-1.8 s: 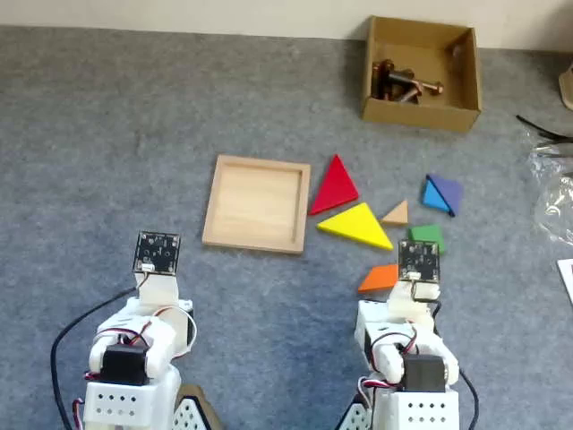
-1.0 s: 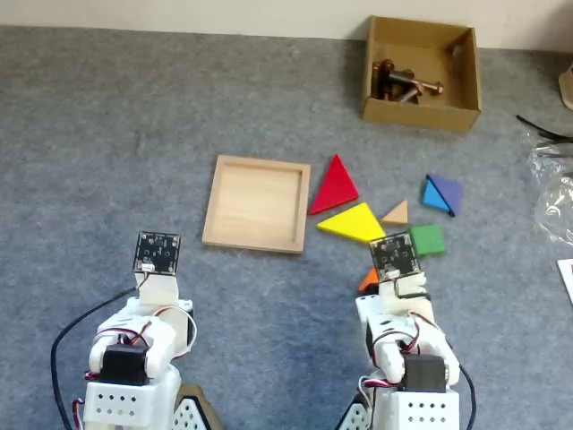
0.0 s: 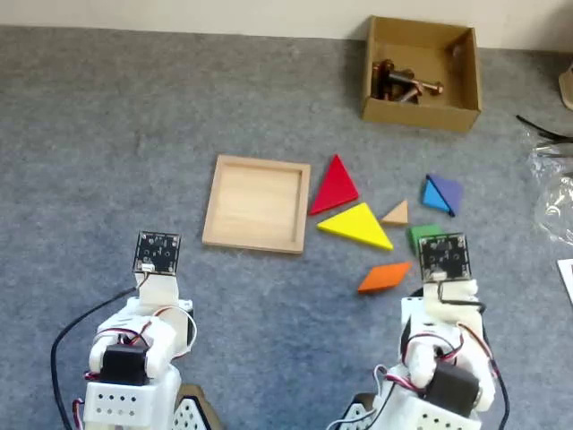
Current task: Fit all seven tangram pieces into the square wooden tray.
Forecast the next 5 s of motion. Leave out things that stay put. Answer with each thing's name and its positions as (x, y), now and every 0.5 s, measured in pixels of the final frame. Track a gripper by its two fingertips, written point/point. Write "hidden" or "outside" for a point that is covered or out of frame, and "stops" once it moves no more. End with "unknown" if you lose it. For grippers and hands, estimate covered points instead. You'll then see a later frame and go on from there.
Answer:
right gripper: (424, 303)/(434, 302) (420, 262)/(432, 261) (401, 234)/(416, 233) (371, 214)/(390, 214) (346, 199)/(372, 203) (328, 190)/(365, 204) (325, 191)/(368, 217) (318, 182)/(358, 211) stops

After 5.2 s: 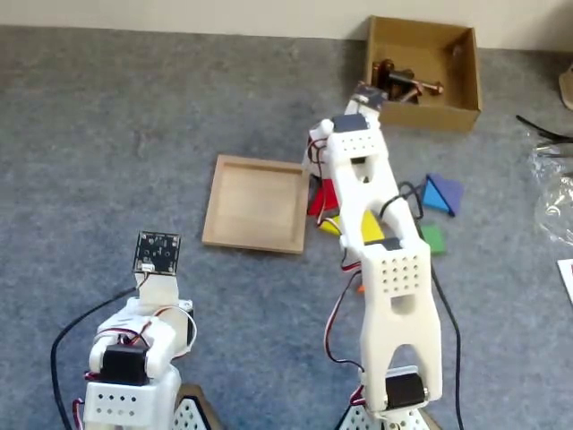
red large triangle: (334, 187) (334, 187) (335, 187) (334, 195) (331, 213) (330, 217) (330, 217) (330, 217) (330, 217) (330, 217) (329, 206)
yellow large triangle: (359, 227) (357, 226) (357, 226) (358, 228) (361, 234) (363, 239) stops
right gripper: (321, 181)/(361, 209) (321, 182)/(358, 204) (324, 181)/(355, 202) (330, 181)/(354, 196) (338, 181)/(358, 183) (338, 183)/(359, 184) (337, 193)/(359, 193) (335, 218)/(358, 218) (336, 232)/(358, 229) (334, 238)/(355, 233) (339, 230)/(360, 225)

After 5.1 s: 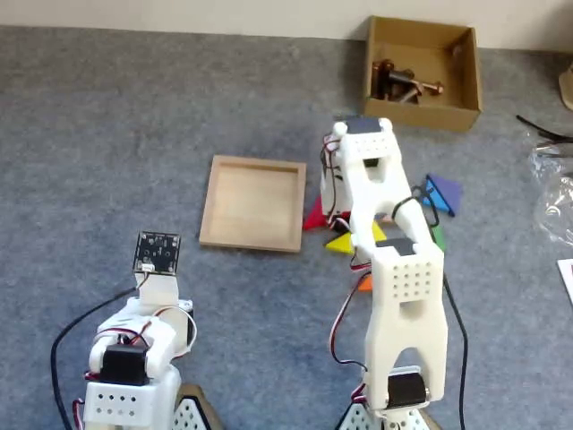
red large triangle: (329, 203) (330, 194) (331, 187) (331, 187) (331, 187) (331, 187) (331, 185) (331, 185) (332, 185) (337, 184) (338, 184)
right gripper: (340, 228)/(361, 223) (348, 214)/(369, 213) (352, 202)/(375, 204) (340, 199)/(368, 206) (328, 196)/(361, 207) (319, 191)/(356, 206) (317, 178)/(356, 199) (316, 172)/(354, 200) (317, 175)/(352, 199) (321, 180)/(348, 197) (323, 181)/(349, 196)

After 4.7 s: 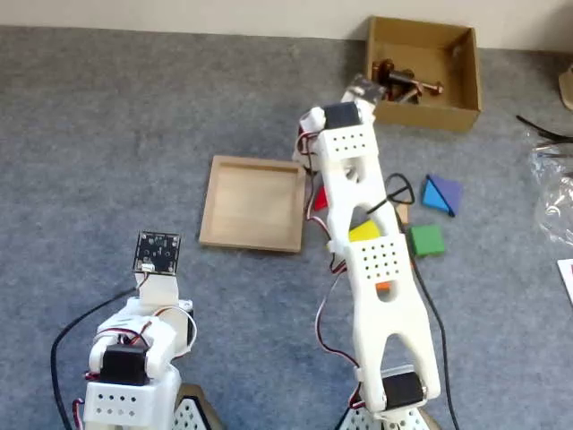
right gripper: (324, 177)/(349, 195) (322, 183)/(348, 197) (322, 183)/(348, 197) (325, 181)/(351, 195) (327, 180)/(354, 193) (329, 179)/(356, 192) (328, 180)/(355, 192) (325, 180)/(353, 191) (326, 179)/(353, 187) (327, 184)/(356, 181) (332, 185)/(363, 180)

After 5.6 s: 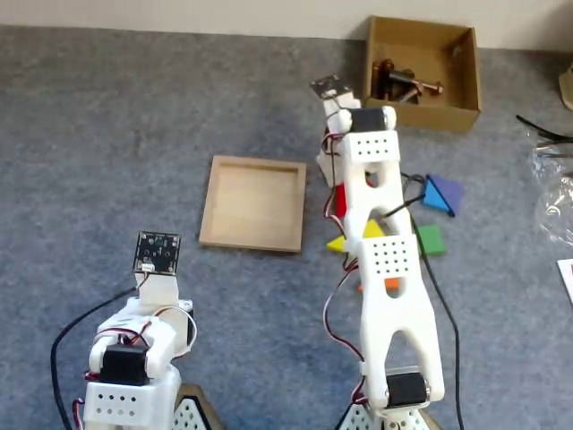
right gripper: (338, 186)/(371, 179) (337, 186)/(371, 183) (335, 186)/(371, 187) (335, 181)/(371, 184) (333, 183)/(369, 186) (332, 191)/(369, 193) (336, 187)/(371, 190) (336, 184)/(371, 186) stops

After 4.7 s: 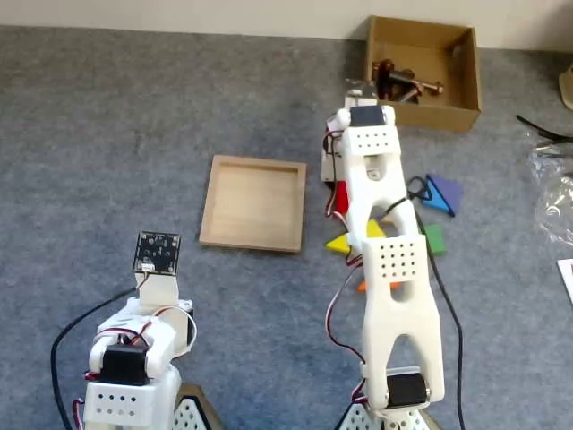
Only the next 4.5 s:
red large triangle: (350, 190) (347, 185) (338, 189) (332, 191) (331, 192) (330, 193) (333, 195) (329, 194) stops
right gripper: (334, 187)/(368, 190) (333, 179)/(365, 184) (322, 186)/(356, 188) (315, 188)/(349, 190) (314, 188)/(348, 190) (314, 188)/(348, 190) (320, 186)/(353, 190) (311, 191)/(345, 190) stops

